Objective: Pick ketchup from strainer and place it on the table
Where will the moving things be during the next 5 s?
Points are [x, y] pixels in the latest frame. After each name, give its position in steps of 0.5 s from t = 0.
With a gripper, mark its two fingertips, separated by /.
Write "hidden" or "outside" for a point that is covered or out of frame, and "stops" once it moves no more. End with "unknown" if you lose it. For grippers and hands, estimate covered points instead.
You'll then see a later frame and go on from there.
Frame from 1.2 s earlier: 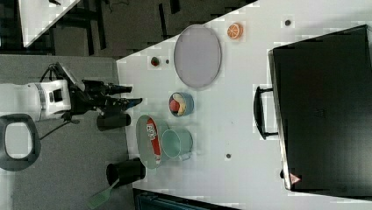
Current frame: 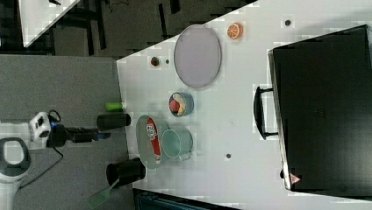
red ketchup bottle: [153, 139] [153, 139] [153, 140] [153, 140] [143, 139] [131, 136] [121, 131] [120, 118] [149, 99] [187, 92] [213, 113]
black robot gripper: [111, 135]/[99, 131] [123, 139]/[112, 138] [137, 141]/[128, 141] [155, 139]/[146, 139] [150, 138]/[140, 137] [139, 136]/[129, 135] [131, 132]/[120, 131] [131, 119]/[119, 119] [161, 102]/[147, 101] [199, 97]/[185, 95] [223, 118]/[210, 116]

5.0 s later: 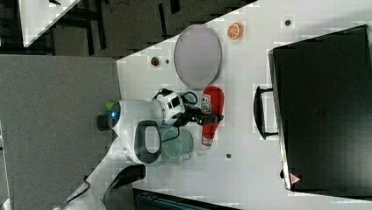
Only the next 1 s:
red ketchup bottle: [212, 113] [219, 117] [221, 120]

